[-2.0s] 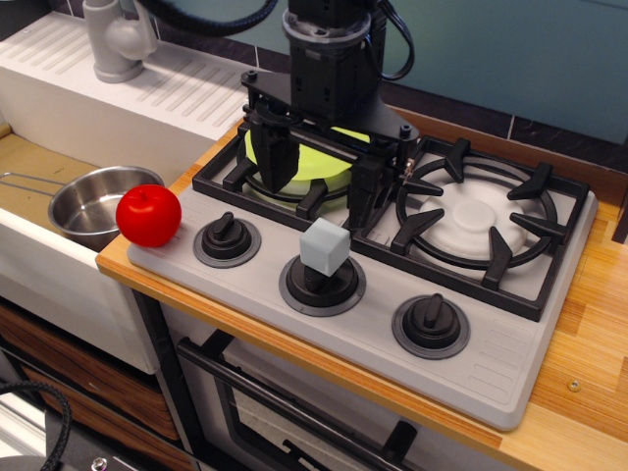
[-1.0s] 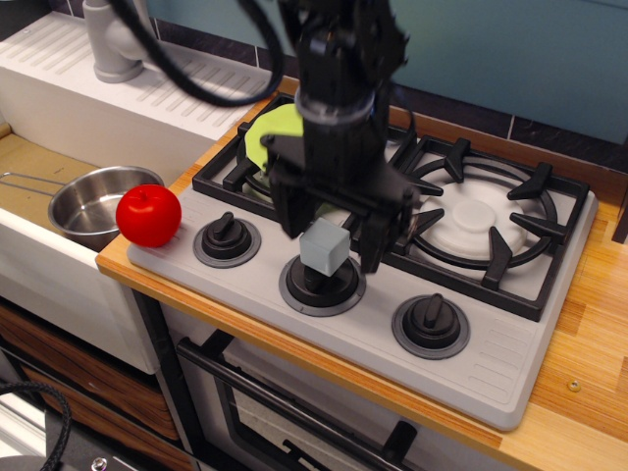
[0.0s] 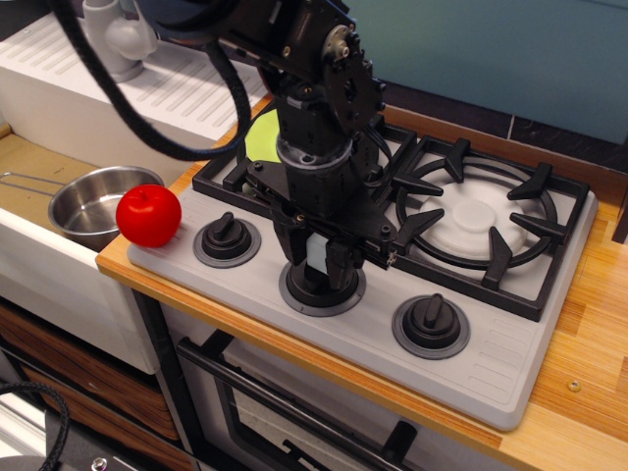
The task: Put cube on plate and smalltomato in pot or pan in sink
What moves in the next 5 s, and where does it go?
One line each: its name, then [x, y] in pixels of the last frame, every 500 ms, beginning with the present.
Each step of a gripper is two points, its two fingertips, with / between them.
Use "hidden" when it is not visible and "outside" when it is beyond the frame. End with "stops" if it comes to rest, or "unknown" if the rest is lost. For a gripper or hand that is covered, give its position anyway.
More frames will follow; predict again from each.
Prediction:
light gray cube: [325, 249] [313, 214] [311, 153] [311, 121] [295, 108] [279, 107] [278, 126] stops
black robot gripper: [297, 264]/[338, 286] [286, 228]/[327, 251] [285, 168]/[326, 189] [286, 134]/[322, 153] [274, 121]/[304, 137] [259, 116]/[292, 135] [263, 119]/[317, 147] [247, 90]/[304, 121] [239, 88]/[295, 121] [200, 96]/[257, 130] [135, 108]/[194, 144]

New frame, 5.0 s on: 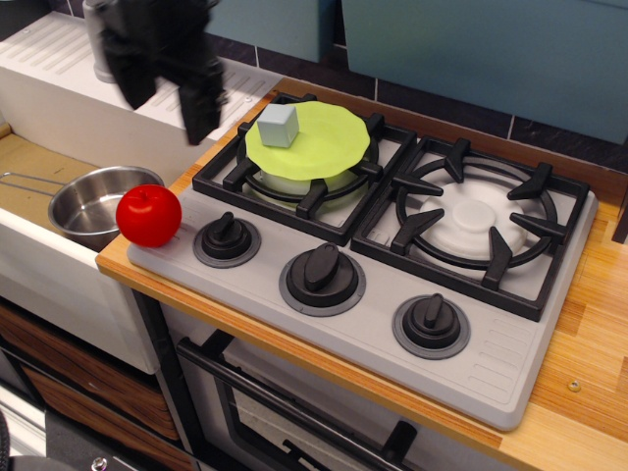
red tomato: [148, 215] [148, 215] [148, 215] [148, 215] [148, 215] [152, 217] [156, 212] [149, 206] [120, 137] [112, 131] [105, 124]
black robot gripper: [135, 108]/[194, 144] [100, 141]/[165, 175] [92, 158]/[158, 190] [92, 173]/[158, 204] [92, 187]/[158, 217] [110, 213]/[174, 241] [126, 221]/[188, 247] [115, 216]/[179, 242] [88, 145]/[149, 176] [84, 137]/[141, 165] [80, 129]/[132, 155]

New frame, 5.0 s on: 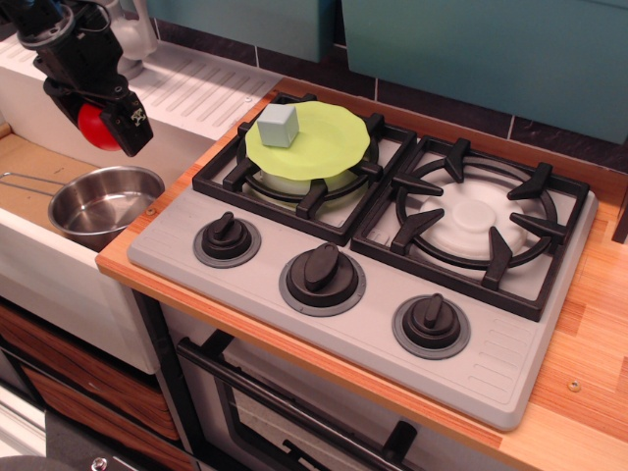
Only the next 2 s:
red tomato: [105, 124] [99, 140] [104, 164] [101, 155] [98, 146]
black robot gripper: [80, 129]/[132, 155] [73, 145]/[127, 171] [77, 169]/[130, 193] [74, 160]/[128, 185] [70, 151]/[125, 178]

